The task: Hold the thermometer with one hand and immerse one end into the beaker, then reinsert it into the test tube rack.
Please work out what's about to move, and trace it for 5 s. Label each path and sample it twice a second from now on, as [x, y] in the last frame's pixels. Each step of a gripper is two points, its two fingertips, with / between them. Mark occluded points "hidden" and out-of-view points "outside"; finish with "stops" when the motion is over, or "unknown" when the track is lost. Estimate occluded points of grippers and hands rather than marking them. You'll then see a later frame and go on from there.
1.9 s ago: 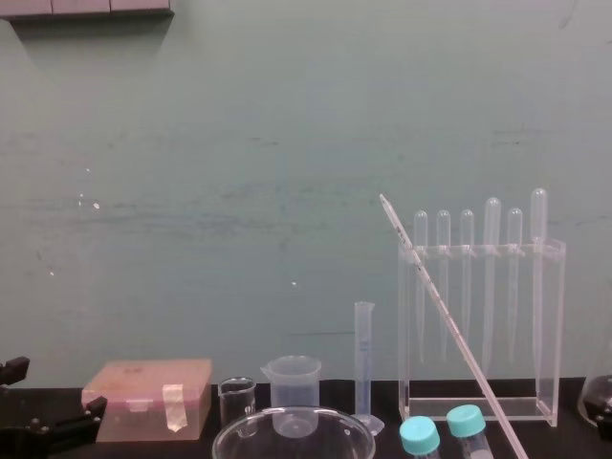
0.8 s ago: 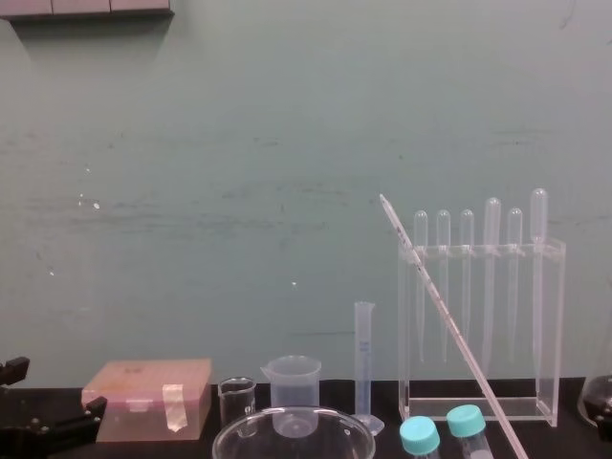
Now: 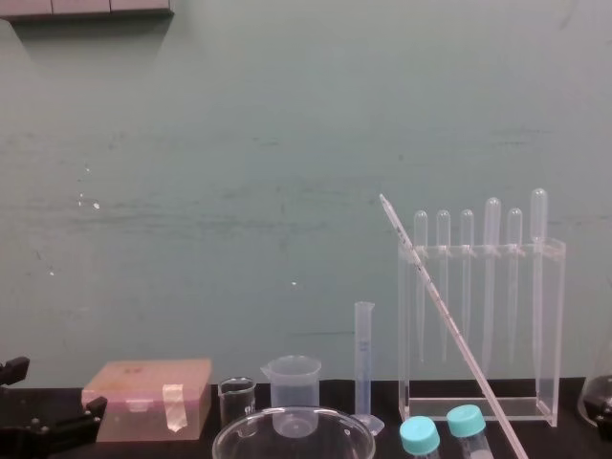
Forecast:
glass thermometer: [474, 369] [474, 369] [474, 369] [474, 369] [474, 369] [474, 369] [474, 369] [474, 369] [474, 367] [474, 356] [501, 256]
right gripper: [589, 407]/[610, 372] [589, 407]/[610, 372] [588, 344]/[610, 315] [529, 304]/[563, 279] [456, 286]/[498, 263] [398, 292]/[444, 269] [386, 292]/[432, 273] [393, 289]/[428, 274] [402, 283]/[422, 274] [411, 267]/[416, 263] [464, 138]/[470, 137]

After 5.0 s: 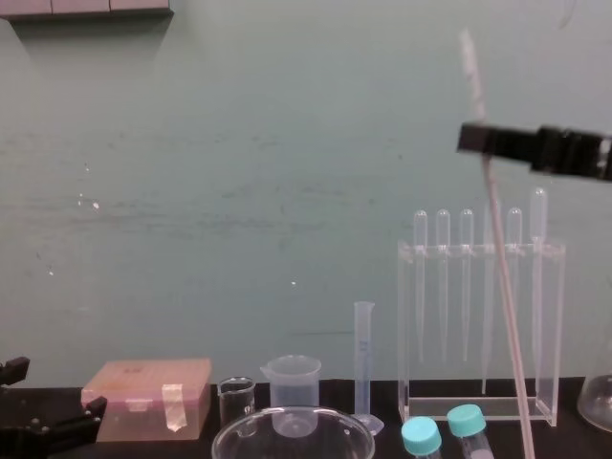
glass thermometer: [501, 256] [464, 91] [314, 121] [271, 237] [270, 300] [274, 320] [277, 319] stops
right gripper: [464, 138]/[470, 137] [451, 0]/[457, 0] [297, 0]/[302, 0] [239, 90]/[245, 89] [235, 185]/[241, 183] [239, 207]/[245, 204] [242, 205]/[248, 202] stops

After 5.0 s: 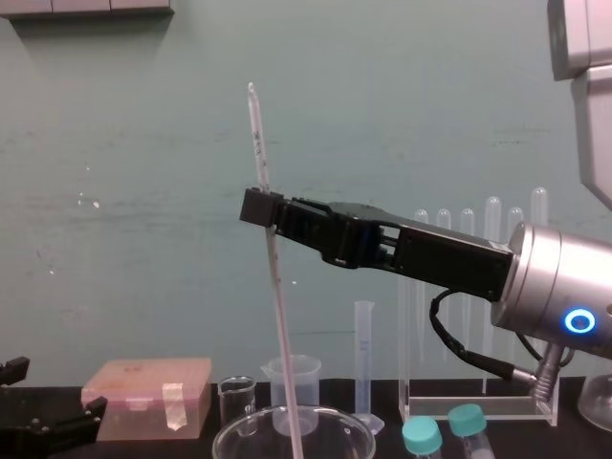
glass thermometer: [281, 319] [284, 317] [285, 317] [282, 322] [280, 325] [279, 328] [280, 328] [282, 327] [280, 327] [281, 299] [300, 156]
right gripper: [247, 206]/[252, 203] [250, 203]/[255, 200] [250, 204]/[255, 201] [246, 208]/[252, 206] [245, 213]/[251, 210] [243, 216]/[249, 214] [244, 216]/[249, 213] [245, 216]/[251, 213] [243, 216]/[249, 213] [248, 183]/[254, 181] [280, 15]/[286, 14]

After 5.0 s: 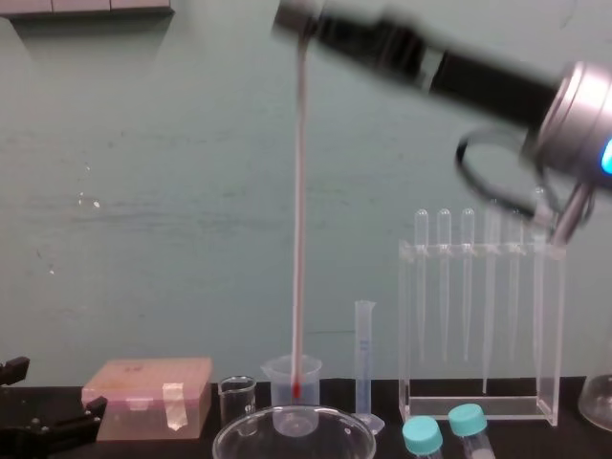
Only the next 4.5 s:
glass thermometer: [300, 156] [457, 148] [531, 198] [523, 253] [500, 286] [497, 318] [496, 337] [475, 365] [471, 370] [472, 369]
right gripper: [280, 15]/[286, 14] [440, 17]/[446, 16] [509, 73]/[515, 73] [492, 140]/[498, 139] [461, 186]/[467, 184] [455, 225]/[461, 223] [451, 249]/[457, 245] [446, 253]/[458, 246] [445, 239]/[470, 228] [532, 301]/[558, 279]

